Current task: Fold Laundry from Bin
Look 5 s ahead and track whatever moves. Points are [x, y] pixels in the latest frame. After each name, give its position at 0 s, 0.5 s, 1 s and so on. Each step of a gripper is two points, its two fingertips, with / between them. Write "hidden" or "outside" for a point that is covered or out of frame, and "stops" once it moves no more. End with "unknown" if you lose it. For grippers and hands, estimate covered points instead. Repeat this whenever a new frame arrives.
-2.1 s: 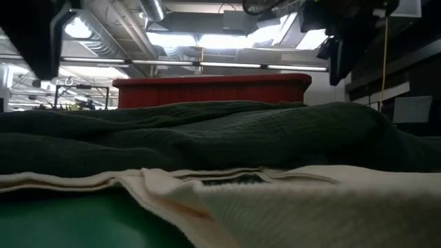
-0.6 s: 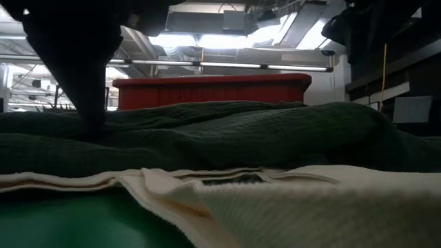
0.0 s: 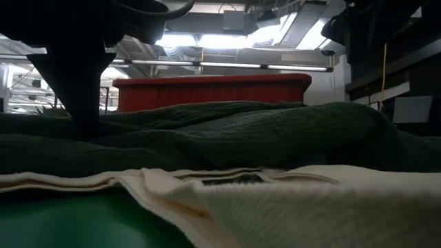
left gripper: [82, 143]/[92, 141] [79, 110]/[87, 109] [96, 111]/[102, 111] [97, 108]/[103, 107] [109, 75]/[115, 72] [122, 97]/[126, 94] [114, 113]/[118, 110] [101, 123]/[106, 121] [73, 133]/[81, 130] [46, 143]/[56, 139] [4, 168]/[14, 163]
right gripper: [350, 65]/[365, 59] [350, 65]/[365, 59] [349, 65]/[363, 59] [344, 66]/[357, 60] [311, 84]/[318, 79] [292, 114]/[302, 114] [289, 118]/[300, 119] [289, 115]/[300, 116] [357, 130]/[364, 130] [424, 145]/[428, 143] [440, 158]/[440, 155]

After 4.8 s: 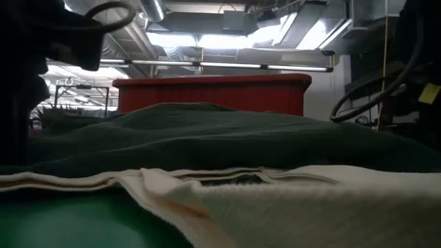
dark green shirt: [220, 141] [217, 141] [217, 141] [217, 141] [217, 141] [217, 141] [217, 141] [219, 141] [219, 141] [216, 140] [209, 129]
left gripper: [7, 172]/[19, 167] [0, 163]/[7, 158] outside outside [0, 121]/[0, 113] [0, 129]/[0, 122] [0, 156]/[0, 148] [0, 163]/[0, 159] [0, 158]/[0, 156] [0, 124]/[0, 123] [35, 50]/[39, 49]
right gripper: [440, 158]/[440, 155] [440, 158]/[440, 155] [435, 125]/[440, 123] [421, 113]/[433, 111] [418, 113]/[427, 110] [415, 112]/[424, 109] [415, 112]/[423, 109] [415, 112]/[423, 109] [414, 112]/[423, 109] [414, 110]/[422, 107] [395, 76]/[404, 72]

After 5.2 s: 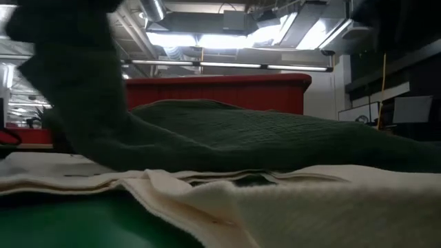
dark green shirt: [207, 123] [266, 118] [301, 113] [325, 112] [352, 112] [366, 127] [369, 130] [369, 129] [369, 127] [367, 124] [363, 125]
left gripper: [59, 14]/[65, 14] [215, 6]/[220, 4] [311, 3]/[317, 0] [363, 16]/[368, 13] [411, 37]/[416, 34] [440, 103]/[440, 99] [438, 119]/[440, 116] [438, 114]/[440, 111] [436, 97]/[440, 94] [425, 76]/[429, 73] [406, 83]/[410, 80]
right gripper: [382, 55]/[393, 50] outside outside outside outside [381, 103]/[395, 101] [369, 119]/[380, 117] [369, 119]/[380, 118] [368, 115]/[379, 114] [363, 111]/[375, 110] [362, 111]/[373, 110]

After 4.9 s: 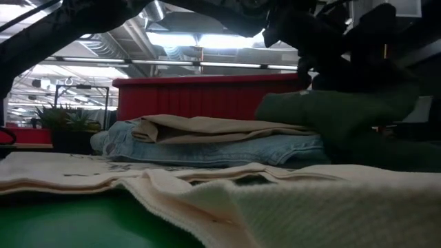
dark green shirt: [362, 125] [367, 126] [369, 129] [369, 129] [367, 133] stops
left gripper: [403, 86]/[407, 83] [415, 72]/[419, 68] [422, 76]/[427, 69] [421, 78]/[430, 60] [416, 72]/[427, 45] [398, 54]/[409, 28] [362, 45]/[374, 28] [316, 60]/[330, 46] [289, 76]/[305, 62] [281, 82]/[297, 74] [283, 84]/[299, 80]
right gripper: [360, 110]/[372, 110] [367, 112]/[379, 110] [380, 112]/[392, 109] [383, 107]/[398, 104] [399, 84]/[412, 83] [410, 68]/[421, 68] [404, 62]/[412, 60] [389, 51]/[396, 47] [381, 45]/[389, 39] stops

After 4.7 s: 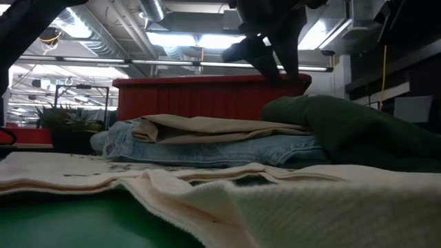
left gripper: [279, 84]/[295, 79] [285, 84]/[301, 80] [287, 85]/[304, 81] [277, 86]/[292, 81] [267, 87]/[281, 82] [254, 88]/[267, 84] [259, 90]/[279, 83] [272, 81]/[298, 76] [236, 37]/[253, 26] [252, 69]/[271, 51] [265, 107]/[285, 83]

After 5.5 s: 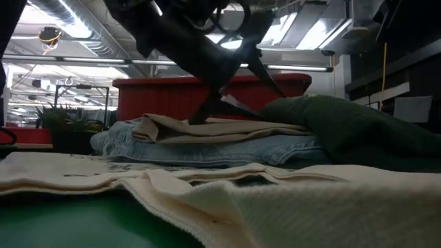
dark green shirt: [365, 136] [365, 134] [365, 133] [364, 131] [353, 118] [344, 102] [341, 85] [331, 65] [320, 54] [322, 62] [320, 74]
folded tan garment: [215, 130] [216, 130] [217, 130] [218, 129] [222, 126] [227, 123] [228, 123] stops
left gripper: [268, 120]/[287, 99] [277, 114]/[294, 96] [283, 106]/[295, 93] [284, 93]/[288, 87] [278, 61]/[280, 57] [276, 29]/[278, 26] [283, 5]/[285, 4] [289, 0]/[291, 0] outside outside [283, 0]/[285, 0]
right gripper: [376, 41]/[385, 37] [371, 34]/[381, 30] [368, 29]/[378, 24] [367, 27]/[377, 23] [364, 27]/[375, 23] [361, 29]/[372, 25] [359, 35]/[370, 29] [356, 34]/[367, 29] [350, 30]/[361, 25] [336, 25]/[347, 20] [321, 21]/[332, 17]

